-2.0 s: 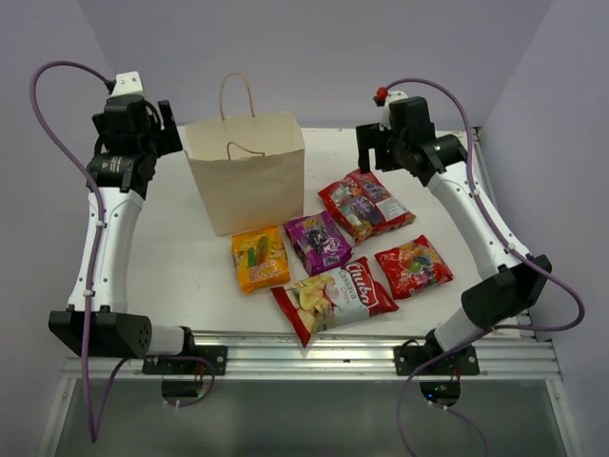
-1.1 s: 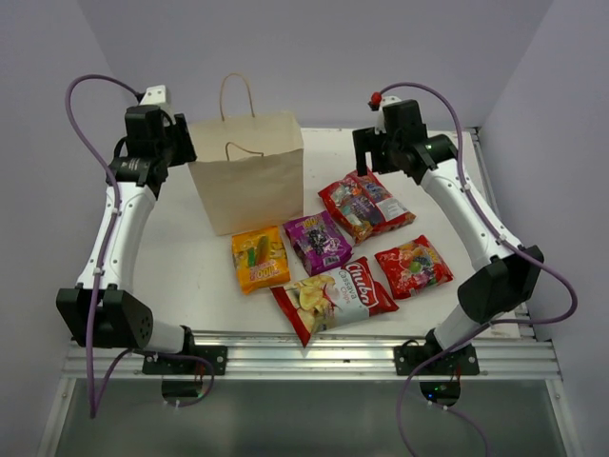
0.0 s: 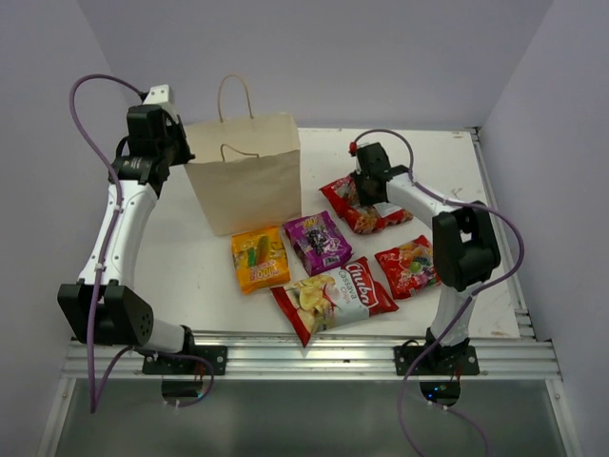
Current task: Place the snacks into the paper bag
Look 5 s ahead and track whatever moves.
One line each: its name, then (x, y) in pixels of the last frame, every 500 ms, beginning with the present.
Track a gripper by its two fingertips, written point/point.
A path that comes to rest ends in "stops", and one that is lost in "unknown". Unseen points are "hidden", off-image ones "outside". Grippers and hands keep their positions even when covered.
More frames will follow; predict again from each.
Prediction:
large red candy bag: (365, 203) (366, 177) (310, 98) (250, 99) (234, 128) (238, 152) (246, 172) stops
purple candy bag: (318, 243) (318, 243) (318, 243) (318, 243) (318, 243) (318, 243) (318, 243) (319, 243) (321, 244) (327, 146) (280, 90)
robot's left gripper: (187, 147)/(187, 147) (190, 148)/(190, 148) (195, 150)/(195, 150) (200, 153)/(200, 153) (201, 155)/(201, 155) (201, 155)/(201, 155) (200, 152)/(200, 152) (199, 154)/(199, 154) (201, 157)/(201, 157) stops
robot's right gripper: (366, 202)/(366, 202) (371, 161)/(371, 161) (326, 75)/(326, 75) (261, 78)/(261, 78) (242, 112)/(242, 112) (257, 138)/(257, 138) (275, 119)/(307, 105) (315, 245)/(342, 232) (330, 241)/(330, 241) (347, 168)/(348, 168) (292, 88)/(293, 87)

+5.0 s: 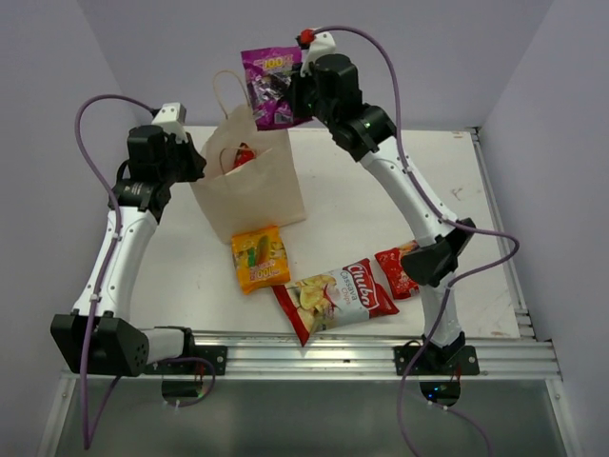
purple candy bag: (276, 88) (238, 119) (259, 182) hidden hidden hidden hidden hidden hidden hidden hidden
orange candy bag: (260, 259) (260, 259) (261, 261) (261, 261) (261, 260) (261, 259) (275, 249) (310, 202) (267, 117) (243, 107) (247, 134)
robot's left gripper: (204, 160)/(204, 160) (204, 161)/(204, 161) (202, 161)/(202, 161) (202, 161)/(202, 161) (205, 162)/(205, 162) (211, 167)/(211, 167) (217, 170)/(217, 170) (215, 170)/(215, 170) (212, 171)/(212, 171) (210, 171)/(210, 171) (206, 170)/(206, 170)
robot's right gripper: (287, 92)/(288, 92) (253, 122)/(254, 122) (256, 139)/(287, 124) (308, 216)/(336, 196) (280, 257)/(304, 238) (261, 282)/(286, 263) (279, 265)/(279, 265) (336, 210)/(336, 210) (273, 117)/(273, 117) (262, 134)/(262, 134) (275, 121)/(317, 104)

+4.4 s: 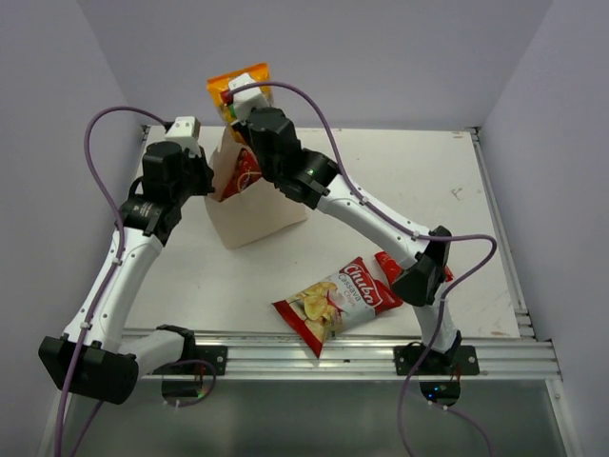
orange candy bag: (243, 102) (246, 128) (250, 154) (252, 172) stops
small red candy bag: (413, 268) (413, 268) (413, 268) (414, 269) (422, 272) (348, 129) (245, 129) (234, 174) (234, 180) stops
robot's right gripper: (260, 116)/(260, 116) (256, 138)/(292, 118) (377, 193)/(415, 191) (383, 265)/(416, 262) (416, 275)/(416, 275) (349, 133)/(351, 133) (249, 128)/(251, 128) (232, 150)/(262, 140) (310, 210)/(342, 193) (328, 294)/(355, 278) (336, 286)/(336, 286)

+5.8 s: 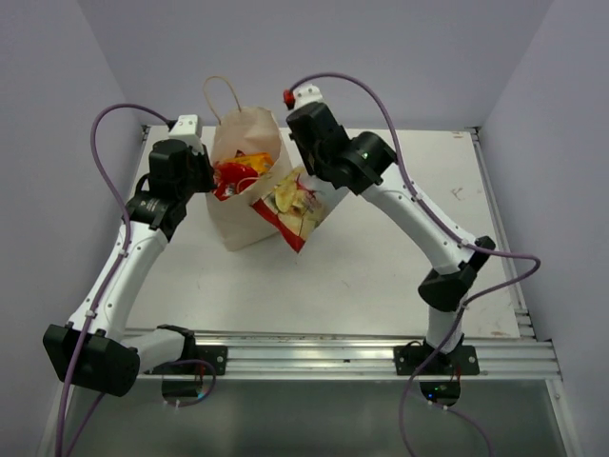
small red candy bag: (234, 181) (234, 182) (235, 185) (234, 187) (233, 188) (233, 190) stops
Chuba cassava chips bag: (312, 189) (339, 108) (307, 77) (272, 107) (263, 137) (253, 144) (244, 155) (244, 158) (246, 154) (251, 147) (255, 145)
robot's left gripper: (212, 168)/(212, 168) (212, 169)/(212, 169) (212, 171)/(212, 171) (211, 174)/(211, 174) (210, 175)/(210, 175) (209, 177)/(209, 177) (209, 179)/(209, 179) (208, 180)/(208, 180) (204, 179)/(204, 179) stops
robot's right gripper: (319, 154)/(319, 154) (336, 69)/(336, 69) (310, 30)/(310, 30) (264, 86)/(264, 86) (254, 124)/(254, 124) (235, 129)/(235, 129) (221, 157)/(221, 157) (218, 163)/(220, 160) (231, 141)/(256, 120) (264, 92)/(291, 82) (282, 98)/(307, 92)

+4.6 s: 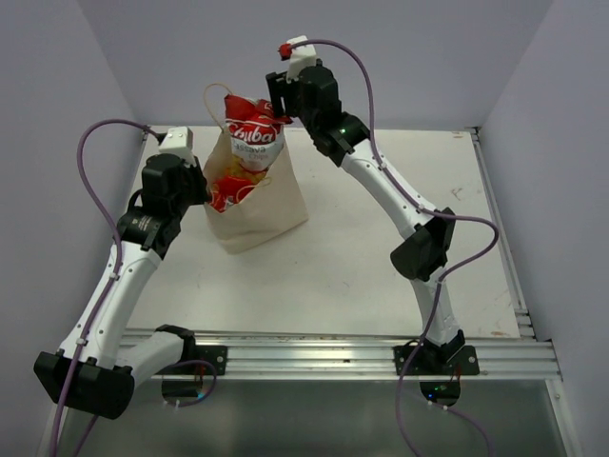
brown paper bag: (254, 185) (254, 185) (254, 185) (254, 185) (254, 185) (255, 183) (269, 194) (289, 210) (300, 206) (298, 212) (291, 216)
orange candy bag: (245, 186) (245, 186) (245, 186) (245, 186) (245, 186) hidden hidden hidden (303, 221) hidden hidden
small red candy bag: (232, 194) (232, 194) (232, 194) (232, 194) (233, 193) (231, 192) (241, 202) (261, 215) (277, 223) (271, 226) (262, 228)
Chuba cassava chips bag: (254, 144) (255, 145) (255, 146) (253, 147) (252, 148) (252, 151) (264, 165) (286, 183) (301, 185) (298, 192) (294, 197)
robot's left gripper: (204, 178)/(204, 178) (203, 179)/(203, 179) (204, 178)/(204, 178) (204, 178)/(204, 178) (205, 175)/(205, 175) (206, 172)/(206, 172) (215, 169)/(215, 169) (230, 181)/(230, 181) (247, 161)/(247, 161) (239, 186)/(239, 186) (177, 160)/(216, 148)
robot's right gripper: (274, 92)/(300, 84) (282, 99)/(307, 93) (297, 92)/(323, 89) (287, 102)/(312, 97) (270, 125)/(293, 118) (281, 134)/(282, 134) (295, 164)/(295, 164) (336, 196)/(336, 196) (344, 176)/(344, 176) (345, 197)/(345, 197) (326, 191)/(363, 176)

